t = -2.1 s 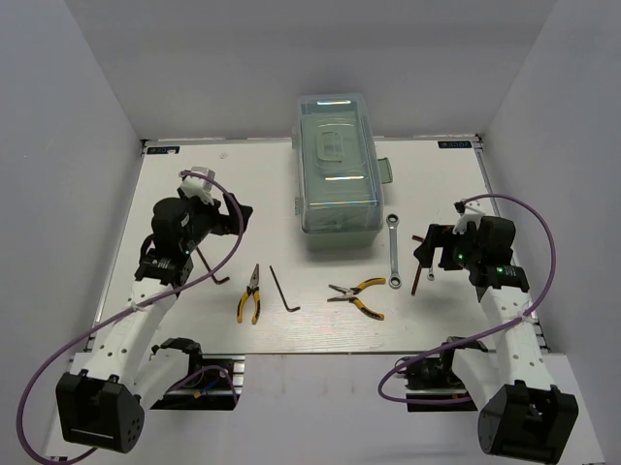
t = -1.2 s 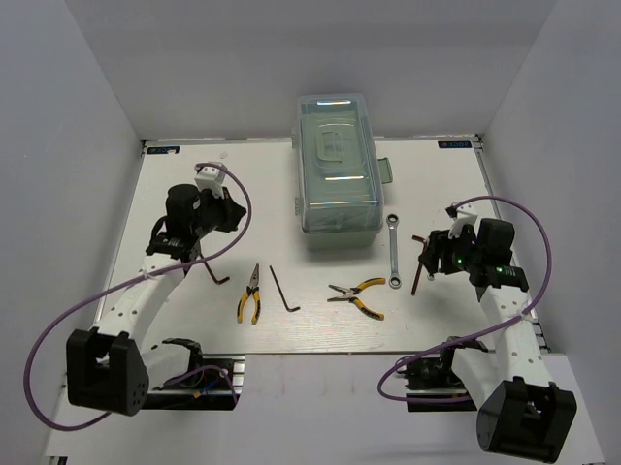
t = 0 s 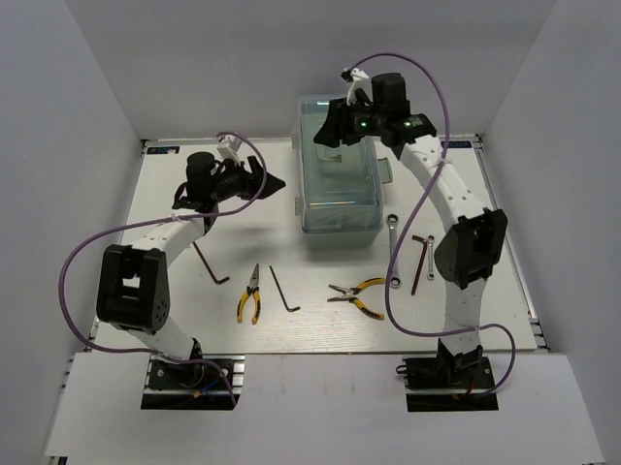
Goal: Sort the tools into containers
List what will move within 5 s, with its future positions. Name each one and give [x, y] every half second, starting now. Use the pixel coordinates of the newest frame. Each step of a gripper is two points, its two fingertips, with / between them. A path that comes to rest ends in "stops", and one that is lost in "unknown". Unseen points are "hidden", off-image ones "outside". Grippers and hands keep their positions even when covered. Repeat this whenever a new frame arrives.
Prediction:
robot's left gripper: [270, 182]/[284, 183] [283, 180]/[293, 183] [288, 172]/[296, 178] [291, 169]/[299, 174] [301, 166]/[308, 170] [303, 165]/[309, 167] [300, 154]/[310, 157] [301, 133]/[313, 138] [311, 143]/[322, 147] [319, 143]/[329, 146] [318, 142]/[329, 144]

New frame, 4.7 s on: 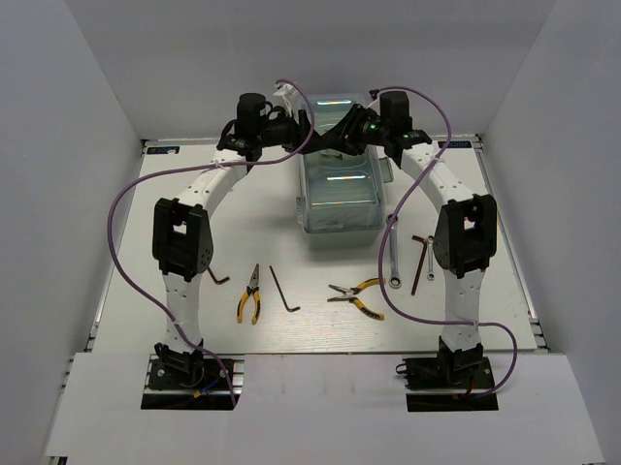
robot's left gripper: [319, 143]/[329, 145] [318, 142]/[329, 144] [317, 141]/[329, 143] [321, 142]/[333, 144] [285, 147]/[306, 149] [292, 163]/[312, 167] [296, 160]/[315, 164] [302, 159]/[318, 163] [299, 153]/[316, 157] [306, 133]/[322, 139] [306, 145]/[322, 148]

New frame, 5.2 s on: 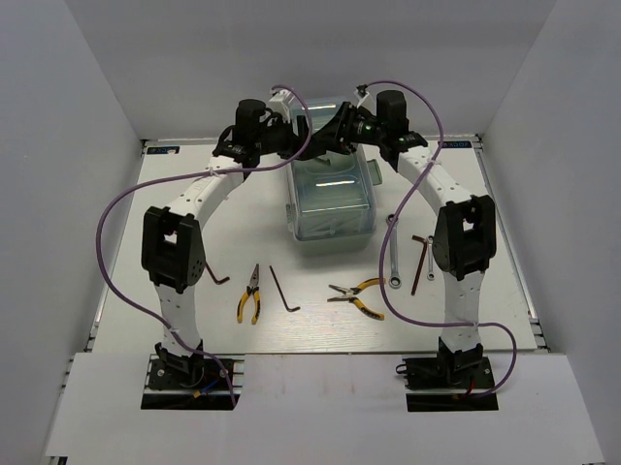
green toolbox with clear lid: [331, 176] [331, 176] [329, 173] [327, 172] [322, 167] [320, 164] [319, 164] [318, 164] [318, 163] stops
robot's left gripper: [310, 148]/[325, 150] [313, 148]/[322, 149] [316, 145]/[321, 144] [315, 140]/[319, 138] [307, 128]/[309, 127] [302, 126]/[304, 125] [290, 123]/[304, 115] [240, 163]/[240, 163] [270, 211]/[270, 211] [282, 204]/[282, 204] [283, 205]/[283, 205]
robot's right gripper: [310, 139]/[316, 145] [332, 131]/[347, 134] [396, 187]/[415, 190] [400, 199]/[421, 204] [391, 200]/[392, 201] [366, 172]/[366, 172] [351, 168]/[351, 168] stops

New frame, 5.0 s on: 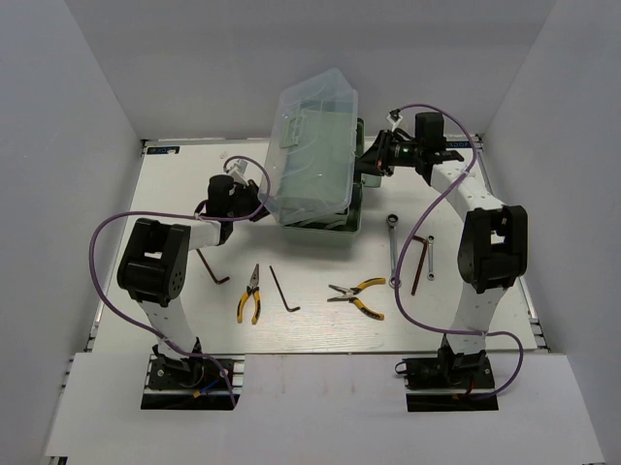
green toolbox with clear lid: [315, 159] [314, 156] [313, 155] [310, 154] [308, 154] [304, 155] [295, 157] [285, 164] stops
robot's left gripper: [283, 205]/[283, 205] [284, 207]/[284, 207] [285, 214]/[285, 214] [269, 217]/[269, 217] [274, 231]/[274, 231] [264, 244]/[264, 244] [261, 254]/[261, 254] [260, 256]/[260, 256] [245, 223]/[263, 220] [236, 238]/[257, 237] [235, 246]/[256, 245]
robot's right gripper: [348, 168]/[348, 168] [339, 165]/[339, 165] [332, 166]/[332, 166] [321, 161]/[321, 161] [305, 162]/[305, 162] [287, 172]/[287, 172] [271, 188]/[271, 188] [286, 172]/[293, 167] [353, 204]/[373, 196] [356, 212]/[372, 207] [365, 206]/[381, 201]

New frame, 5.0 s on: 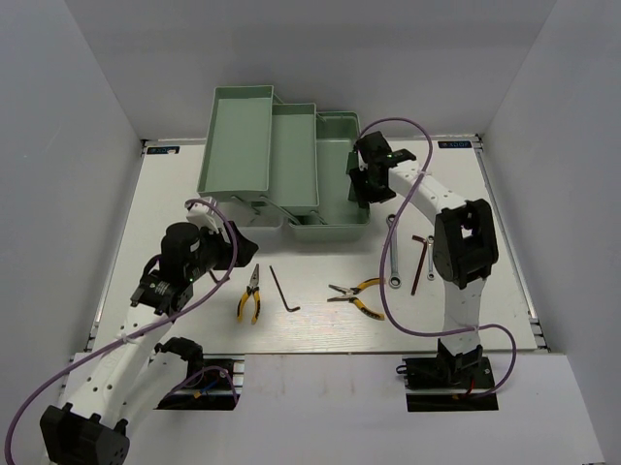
large silver wrench: [394, 251] [394, 251] [394, 251] [394, 251] [398, 250] [409, 240] [376, 178] [342, 191] [336, 203] stops
robot's left gripper: [235, 246]/[256, 245] [245, 248]/[261, 250] [253, 260]/[264, 263] [251, 264]/[267, 268] [251, 264]/[267, 268] [257, 264]/[266, 267] [263, 265]/[271, 268] [265, 261]/[279, 267] [272, 262]/[274, 263] [269, 259]/[280, 265] [268, 259]/[279, 265]
robot's right gripper: [365, 206]/[380, 201] [355, 193]/[365, 189] [392, 240]/[404, 238] [384, 250]/[398, 248] [395, 246]/[399, 246] [406, 235]/[411, 235] [373, 176]/[377, 175] [335, 173]/[346, 173] [403, 171]/[403, 171] [428, 264]/[437, 263] [426, 259]/[435, 259]

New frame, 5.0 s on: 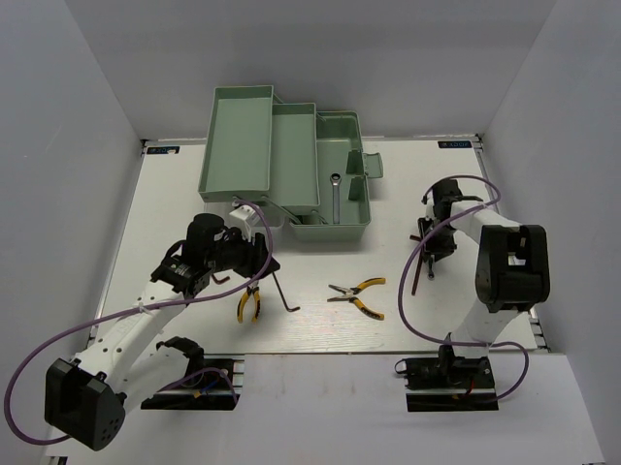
small silver wrench: [431, 258] [429, 257] [401, 227] [364, 189] [334, 189] [329, 210] stops
thin dark hex key: [282, 291] [282, 291] [282, 291] [282, 291] [282, 291] [282, 291] [282, 291] [282, 291] [290, 295] [314, 267] [330, 191]
robot's left gripper: [268, 259]/[279, 265] [269, 259]/[279, 265] [269, 259]/[280, 265] [272, 262]/[282, 267] [265, 275]/[273, 277] [270, 285]/[275, 285] [270, 285]/[281, 285] [277, 285]/[281, 285] [284, 287]/[284, 287] [316, 265]/[316, 265] [337, 185]/[337, 185]
robot's right gripper: [426, 260]/[435, 259] [429, 257]/[429, 257] [431, 249]/[431, 249] [399, 193]/[399, 193] [328, 183]/[334, 183] [362, 185]/[375, 183] [405, 247]/[418, 245] [411, 241]/[424, 242] [408, 239]/[430, 241] [415, 246]/[432, 247] [422, 250]/[427, 251]

